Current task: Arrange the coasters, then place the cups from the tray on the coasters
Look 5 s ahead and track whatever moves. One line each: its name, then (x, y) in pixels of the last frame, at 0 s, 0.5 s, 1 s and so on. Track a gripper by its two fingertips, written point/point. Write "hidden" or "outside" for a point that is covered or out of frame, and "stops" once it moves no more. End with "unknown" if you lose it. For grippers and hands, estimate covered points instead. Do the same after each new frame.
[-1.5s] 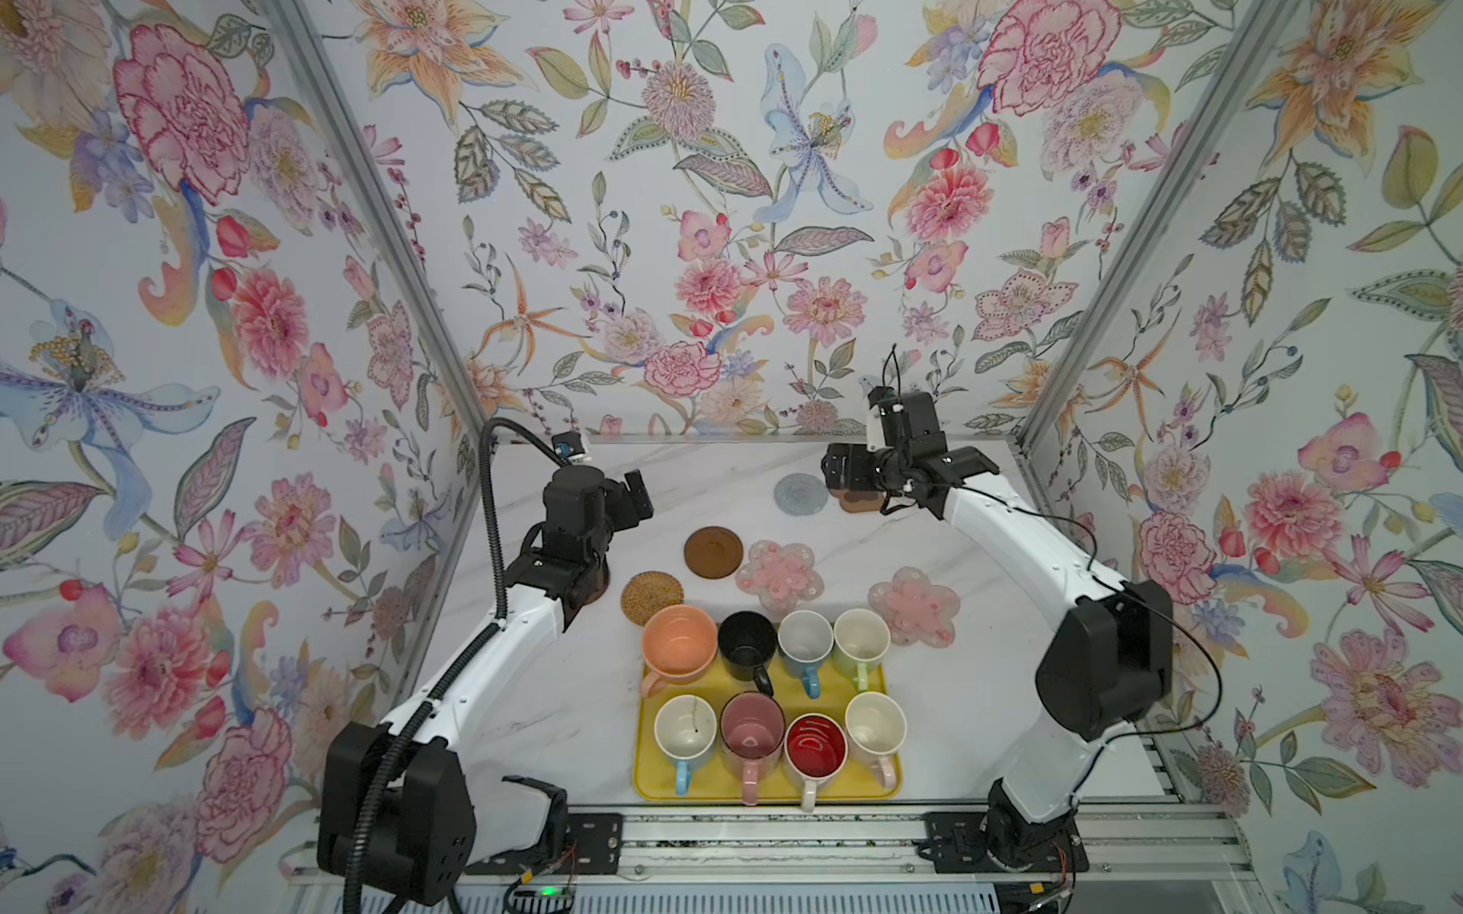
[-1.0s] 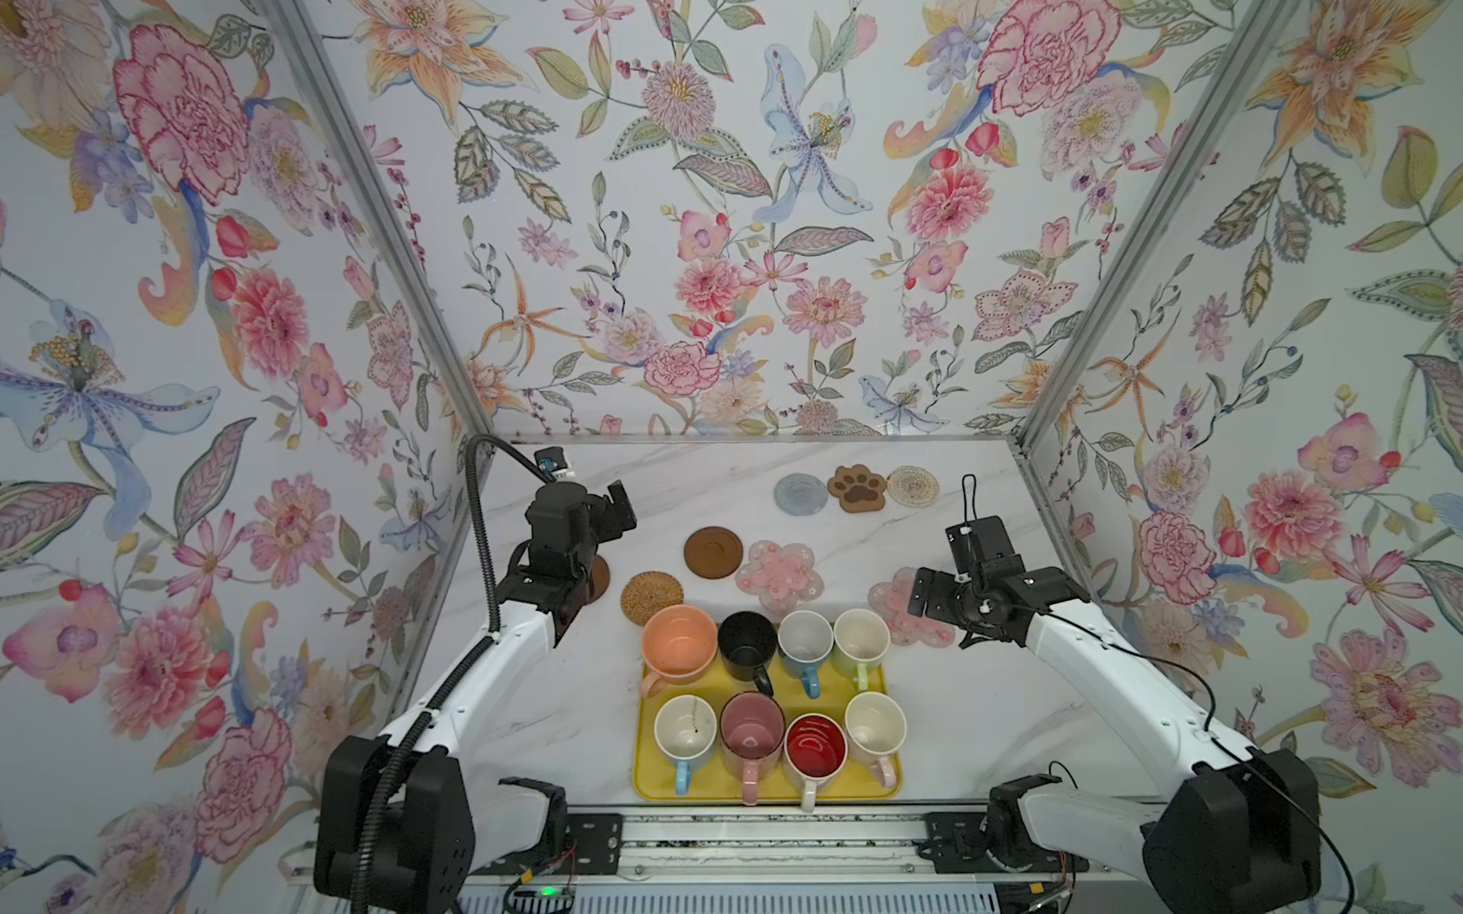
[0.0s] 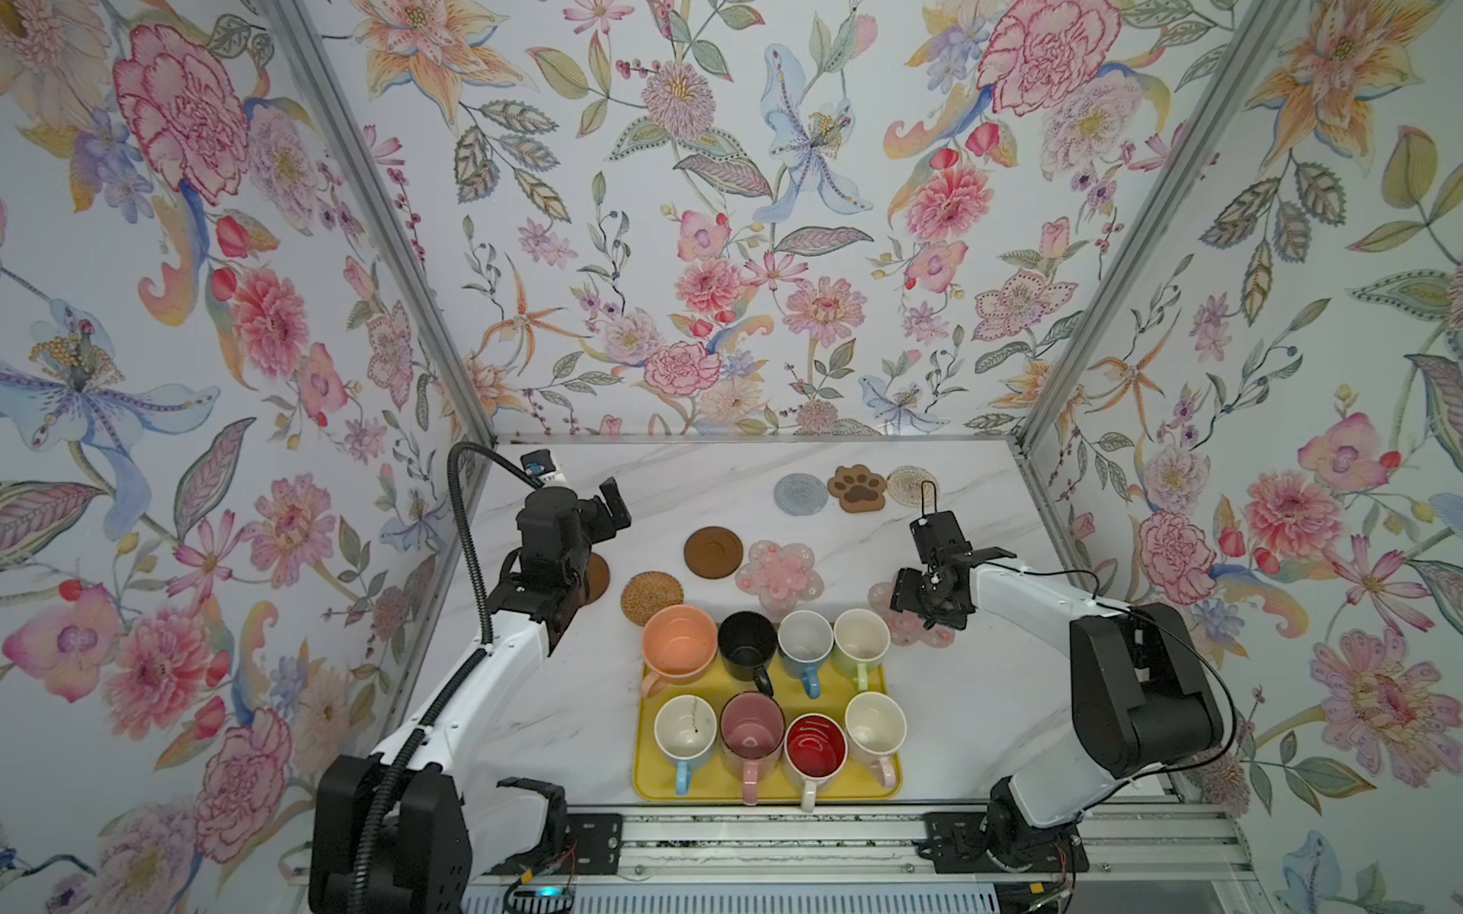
pink flower-shaped coaster: (914, 606) (914, 606) (914, 606) (914, 606) (920, 606) (921, 606) (926, 595) (930, 585) stops

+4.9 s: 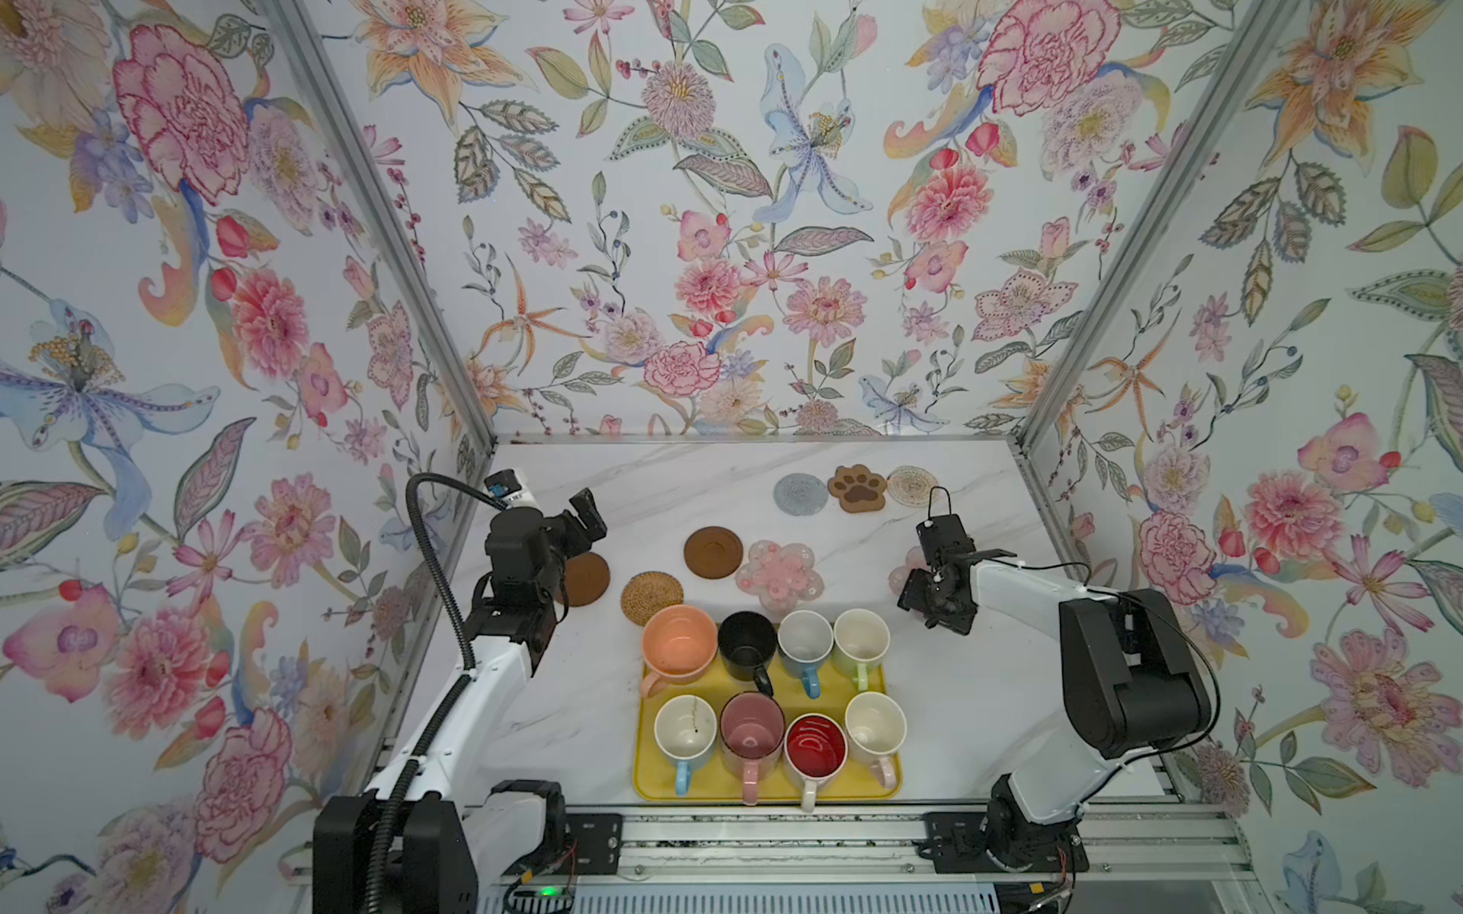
pink flower-shaped coaster: (930, 578) (940, 564) (950, 551) (960, 537) stops
left gripper: (606, 535)/(585, 489) (600, 535)/(579, 489) (594, 535)/(573, 489) (588, 535)/(567, 489) (586, 535)/(564, 489) (584, 536)/(562, 492) stops
right gripper: (898, 606)/(914, 571) (914, 582)/(930, 549) (930, 558)/(946, 527) (946, 535)/(962, 505) (920, 530)/(935, 498) (908, 537)/(922, 507) (916, 539)/(930, 510) (930, 532)/(946, 502) (922, 544)/(938, 514) (908, 561)/(924, 531) (920, 553)/(936, 526)

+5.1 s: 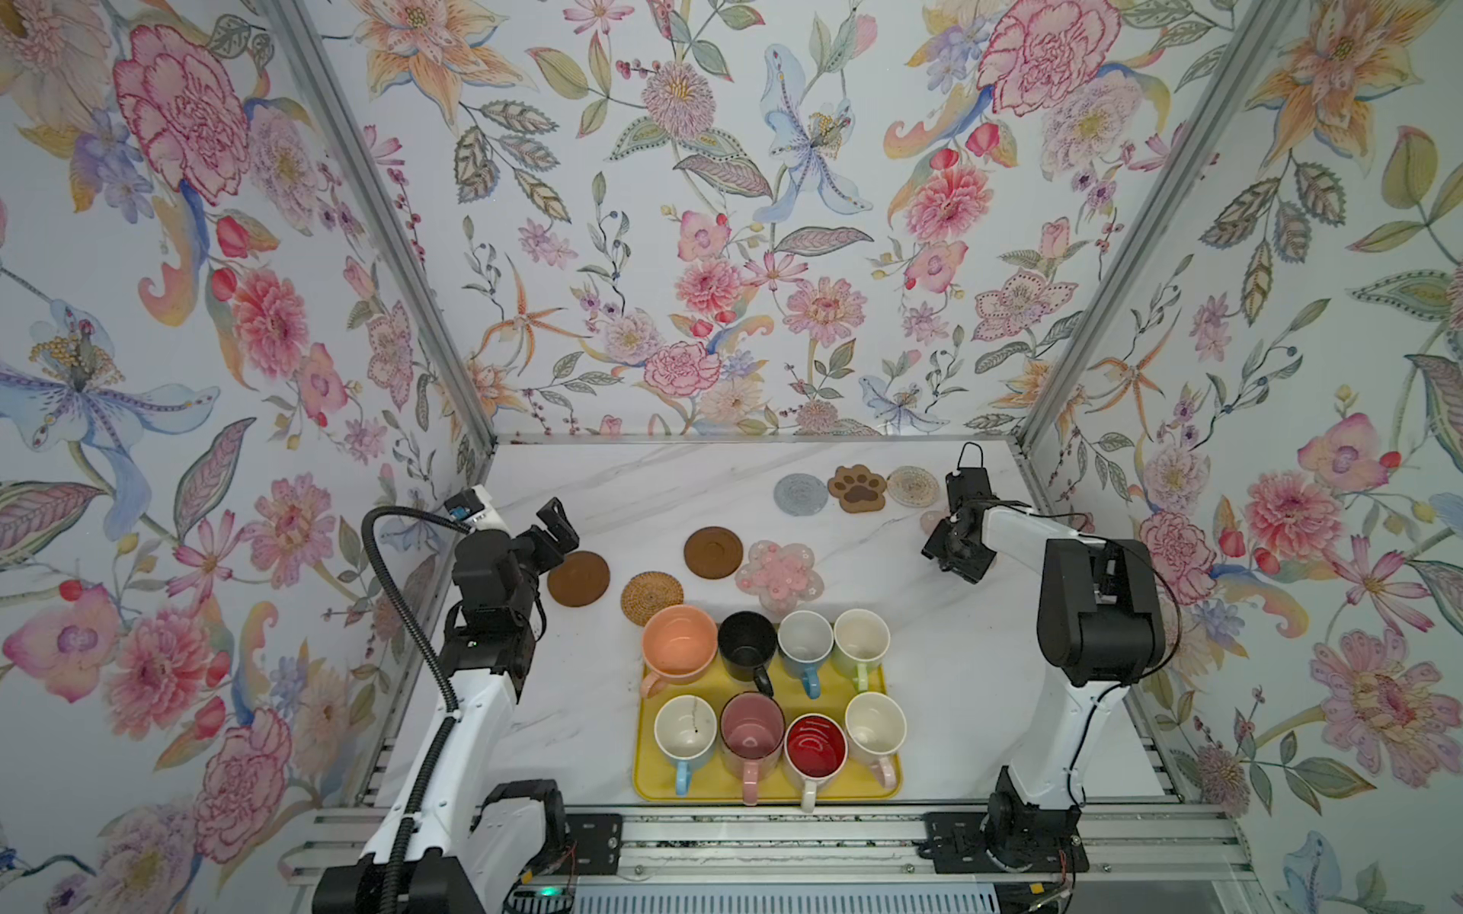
right gripper: (923, 551)/(940, 523) (942, 538)/(958, 511) (960, 526)/(976, 498) (914, 510)/(930, 480) (896, 484)/(910, 455) (889, 480)/(902, 451) (881, 475)/(895, 447) (875, 471)/(889, 443) (872, 479)/(886, 451) (894, 478)/(909, 451) (921, 512)/(938, 484)

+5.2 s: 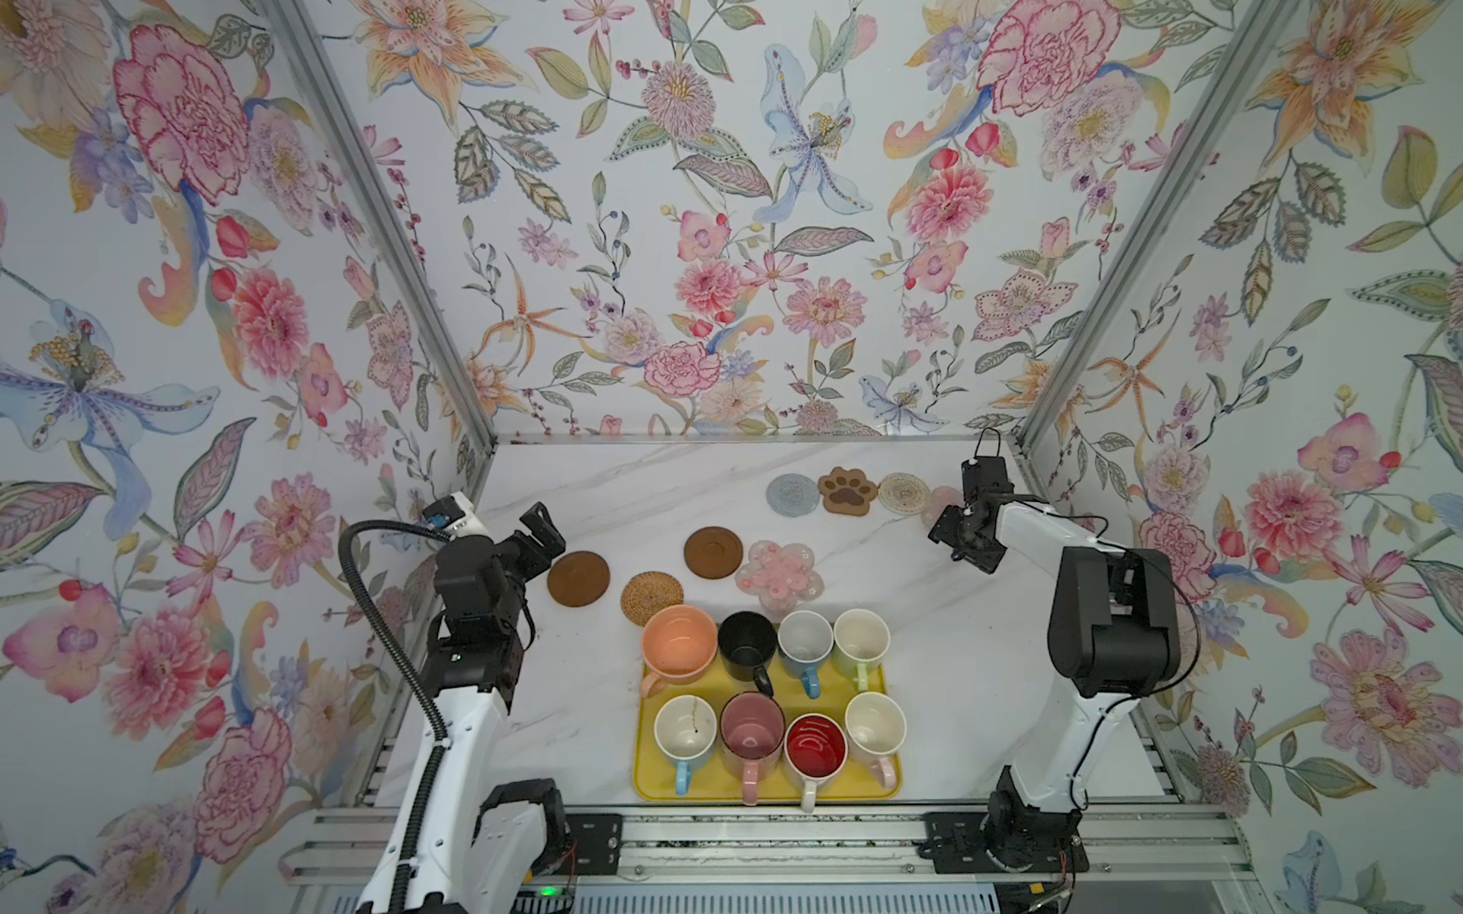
left gripper: (565, 546)/(540, 503) (563, 546)/(540, 503) (562, 546)/(538, 503) (561, 546)/(535, 503) (560, 546)/(535, 503) (560, 547)/(535, 505) (558, 548)/(534, 507) (556, 548)/(532, 507) (560, 545)/(538, 506) (585, 534)/(570, 497) (658, 518)/(650, 480)
right gripper: (928, 537)/(946, 507) (938, 548)/(954, 521) (941, 547)/(959, 520) (947, 535)/(966, 508) (940, 531)/(957, 503) (931, 539)/(946, 511) (935, 536)/(948, 510) (942, 525)/(955, 499) (949, 519)/(963, 491) (947, 510)/(964, 478) (923, 497)/(942, 458)

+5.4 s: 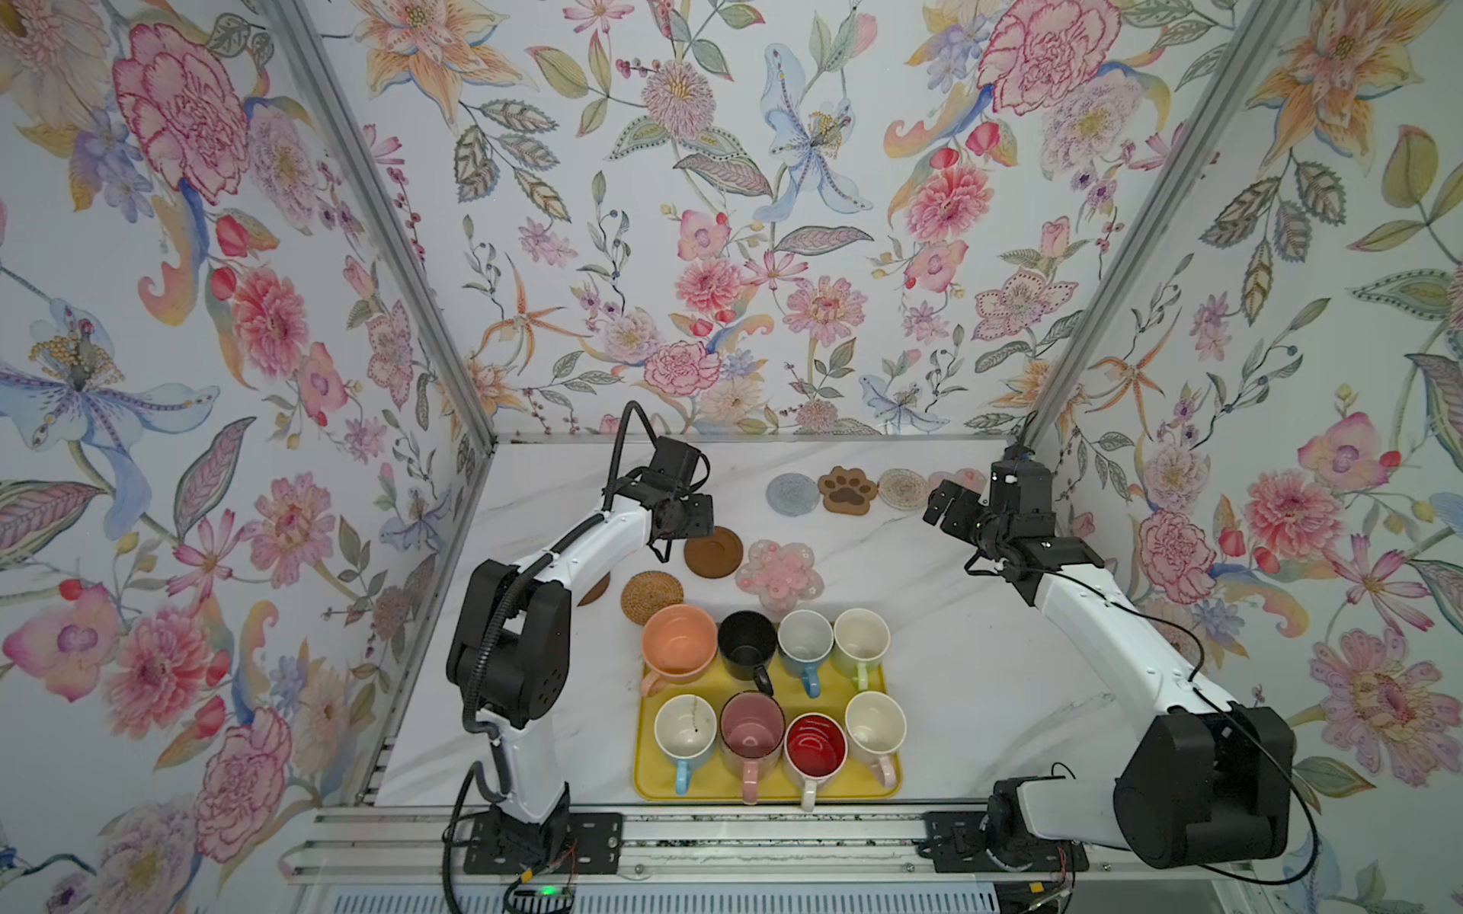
round dark brown coaster: (713, 551) (713, 551) (713, 551) (712, 549) (709, 544) (690, 525) (677, 514) stops
left gripper: (704, 535)/(706, 500) (704, 553)/(718, 537) (704, 558)/(718, 544) (703, 555)/(716, 542) (698, 549)/(712, 536) (676, 531)/(690, 517) (665, 511)/(678, 494) (673, 481)/(671, 450) (645, 477)/(631, 441) (630, 473)/(616, 435) (622, 473)/(607, 435)
right gripper: (923, 519)/(942, 482) (923, 528)/(940, 489) (923, 528)/(940, 489) (923, 528)/(940, 489) (923, 528)/(940, 489) (909, 529)/(924, 490) (865, 528)/(875, 489) (813, 537)/(816, 498) (790, 550)/(790, 513) stops

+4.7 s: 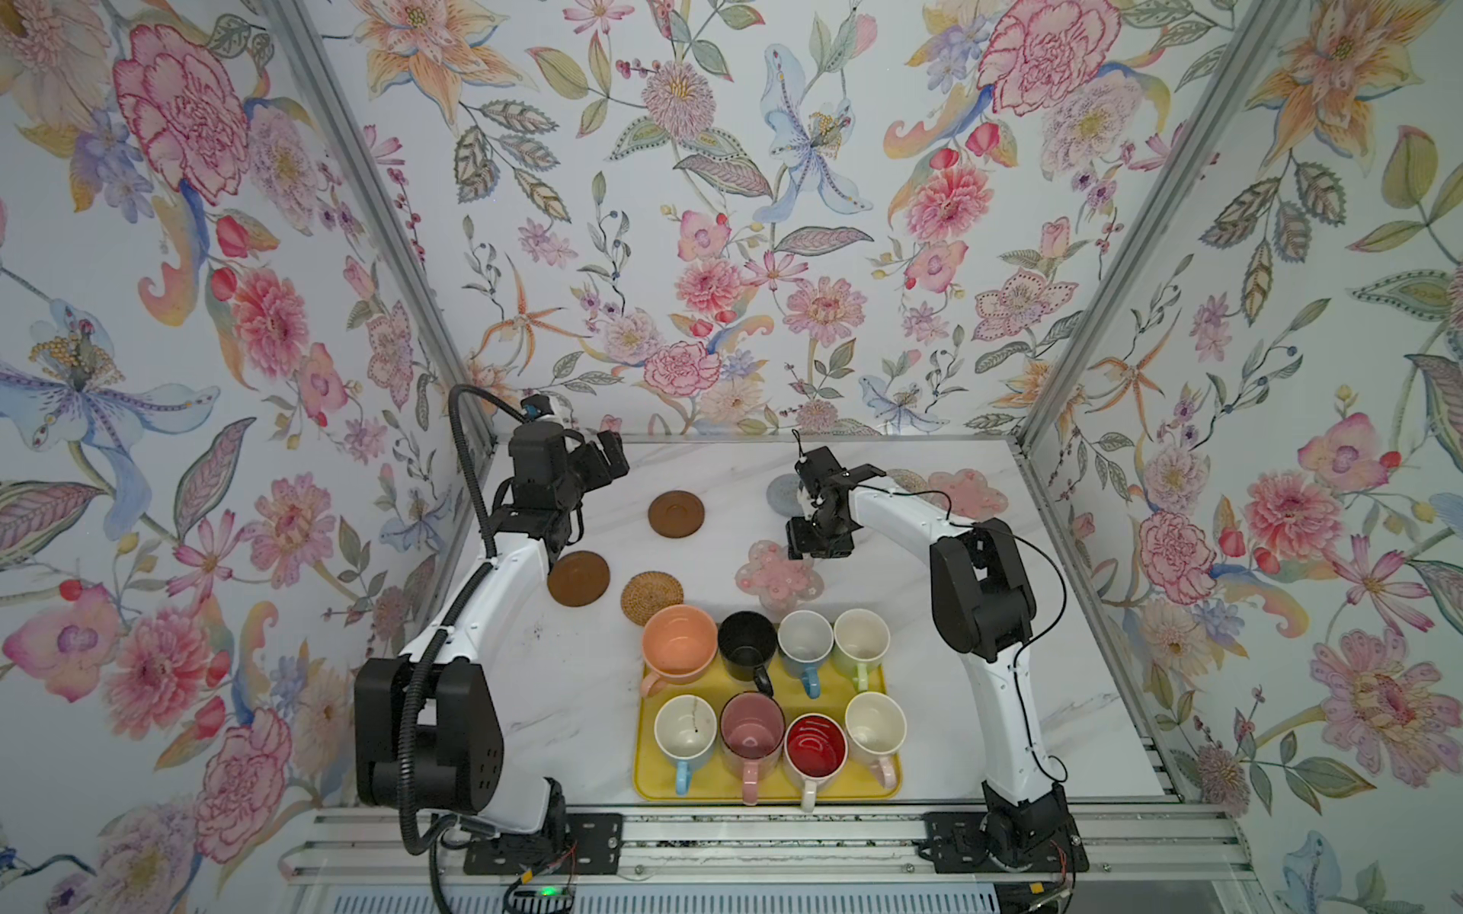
left gripper: (626, 471)/(613, 432) (619, 475)/(603, 436) (615, 475)/(599, 436) (613, 477)/(595, 436) (610, 478)/(593, 436) (607, 478)/(591, 437) (605, 480)/(589, 439) (602, 479)/(586, 438) (598, 477)/(579, 436) stops
right gripper: (791, 558)/(791, 523) (791, 551)/(789, 516) (781, 541)/(779, 507) (776, 545)/(772, 510) (771, 552)/(767, 518) (767, 556)/(762, 521) (762, 547)/(757, 513) (762, 541)/(757, 506) (780, 554)/(776, 518) (795, 565)/(790, 528) (790, 568)/(787, 531)

